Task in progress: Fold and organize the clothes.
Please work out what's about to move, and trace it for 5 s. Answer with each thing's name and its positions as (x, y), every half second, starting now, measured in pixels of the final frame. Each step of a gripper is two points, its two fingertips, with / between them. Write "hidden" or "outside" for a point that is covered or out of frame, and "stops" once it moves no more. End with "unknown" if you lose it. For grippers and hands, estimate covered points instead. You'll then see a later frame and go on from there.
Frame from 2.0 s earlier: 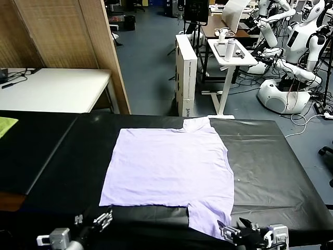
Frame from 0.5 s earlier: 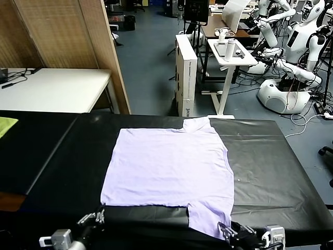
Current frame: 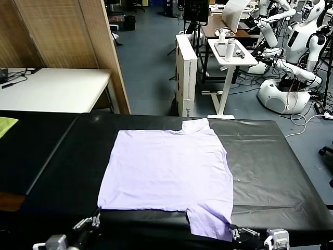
lavender T-shirt: (172, 174) (171, 166) (170, 158) (170, 155) (170, 155) (169, 156) (169, 156) (169, 156) (168, 159) (166, 170) (164, 178)
robot's left gripper: (101, 207)/(104, 206) (102, 192)/(104, 192) (107, 170)/(109, 170) (110, 163)/(112, 162) (111, 164)/(113, 163) (100, 168)/(119, 165) (101, 181)/(121, 178) (101, 182)/(119, 180) (109, 181)/(111, 181) (101, 195)/(103, 195) (96, 208)/(99, 207)
robot's right gripper: (228, 216)/(226, 217) (226, 178)/(224, 178) (222, 154)/(220, 154) (215, 154)/(213, 154) (219, 153)/(210, 154) (237, 165)/(218, 168) (237, 177)/(221, 179) (228, 180)/(226, 180) (231, 185)/(229, 185) (236, 200)/(234, 201) (239, 202)/(224, 207)

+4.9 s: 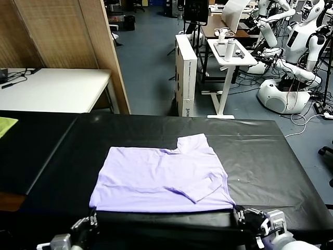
robot's left gripper: (97, 207)/(99, 206) (78, 214)/(102, 208) (81, 180)/(105, 178) (99, 156)/(118, 154) (106, 143)/(123, 141) (107, 145)/(124, 144) (107, 147)/(123, 145) (109, 149)/(125, 147) (108, 151)/(123, 149) (110, 151)/(120, 149) (114, 149)/(117, 149)
robot's right gripper: (236, 202)/(227, 205) (241, 188)/(219, 194) (233, 150)/(214, 153) (223, 137)/(206, 138) (219, 136)/(203, 136) (218, 138)/(203, 138) (215, 140)/(203, 141) (212, 141)/(202, 142) (208, 143)/(201, 144) (205, 144)/(203, 144) (205, 144)/(204, 144)

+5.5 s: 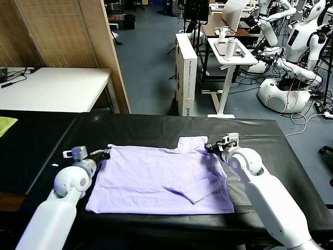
lavender T-shirt: (163, 179) (162, 178) (162, 181) (160, 185) (159, 189) (161, 190) stops
robot's left gripper: (112, 146)/(113, 146) (110, 147)/(112, 147) (102, 151)/(104, 151) (102, 159)/(104, 159) (101, 158)/(103, 158) (101, 166)/(103, 166) (99, 173)/(101, 173) (88, 185)/(104, 183) (72, 190)/(96, 185) (83, 182)/(105, 181) (81, 185)/(104, 187)
robot's right gripper: (208, 138)/(207, 138) (215, 138)/(214, 138) (217, 148)/(216, 148) (221, 165)/(219, 165) (220, 174)/(219, 175) (220, 178)/(219, 178) (220, 180)/(218, 181) (228, 176)/(211, 183) (228, 166)/(209, 173) (229, 162)/(211, 169) (232, 159)/(213, 165)

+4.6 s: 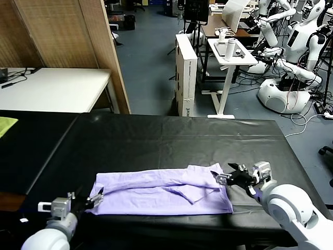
lavender T-shirt: (161, 192) (161, 192) (161, 192) (161, 192) (162, 192) (162, 190) (162, 187) stops
robot's left gripper: (84, 185)/(106, 186) (81, 180)/(104, 181) (90, 170)/(111, 168) (93, 172)/(113, 170) (99, 174)/(109, 174) (102, 171)/(104, 171) (105, 162)/(106, 162) (90, 163)/(109, 161) (87, 172)/(102, 167) (93, 174)/(107, 171) (99, 178)/(113, 175)
robot's right gripper: (230, 161)/(212, 168) (231, 159)/(213, 164) (227, 160)/(209, 164) (225, 161)/(209, 164) (220, 163)/(213, 164) (218, 166)/(216, 166) (219, 158)/(214, 159) (230, 152)/(212, 155) (242, 155)/(223, 158) (244, 155)/(225, 157) (242, 157)/(224, 159)

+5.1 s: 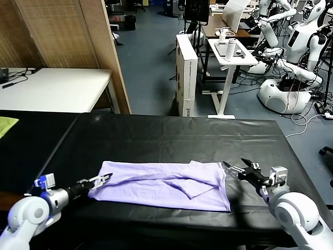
lavender T-shirt: (162, 185) (162, 185) (162, 185) (147, 183) (131, 181) (129, 180) (135, 180) (141, 180) stops
robot's left gripper: (100, 178)/(114, 175) (102, 180)/(116, 176) (108, 179)/(111, 178) (90, 175)/(92, 175) (60, 167)/(63, 167) (109, 168)/(111, 167) (133, 164)/(135, 163) (150, 165)/(152, 165) (156, 167)/(158, 167) (154, 172)/(167, 169) (128, 162)/(146, 161)
robot's right gripper: (242, 157)/(223, 159) (240, 158)/(221, 160) (237, 158)/(219, 161) (236, 158)/(217, 160) (237, 158)/(218, 161) (241, 163)/(222, 165) (244, 166)/(224, 168) (242, 167)/(223, 169) (242, 168)/(222, 169) (237, 165)/(218, 169) (207, 159)/(189, 166)

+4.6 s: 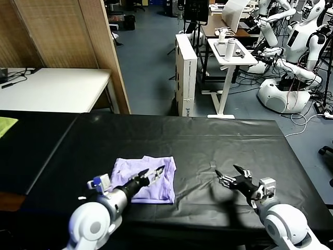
lavender T-shirt: (142, 181) (142, 181) (142, 181) (142, 181) (143, 181) (143, 181) (143, 181) (143, 181) (143, 181) (143, 181) (134, 179)
robot's left gripper: (152, 171)/(168, 168) (121, 162)/(139, 161) (111, 167)/(130, 165) (109, 169)/(127, 167) (108, 167)/(127, 165) (105, 167)/(123, 165) (107, 172)/(122, 166) (112, 175)/(125, 168) (114, 177)/(124, 168) (113, 176)/(122, 169) (117, 174)/(122, 169)
robot's right gripper: (234, 163)/(215, 168) (199, 158)/(182, 165) (176, 156)/(161, 163) (169, 162)/(167, 163) (177, 160)/(169, 163) (198, 150)/(180, 156) (200, 151)/(182, 158) (201, 152)/(183, 159) (200, 153)/(182, 160) stops

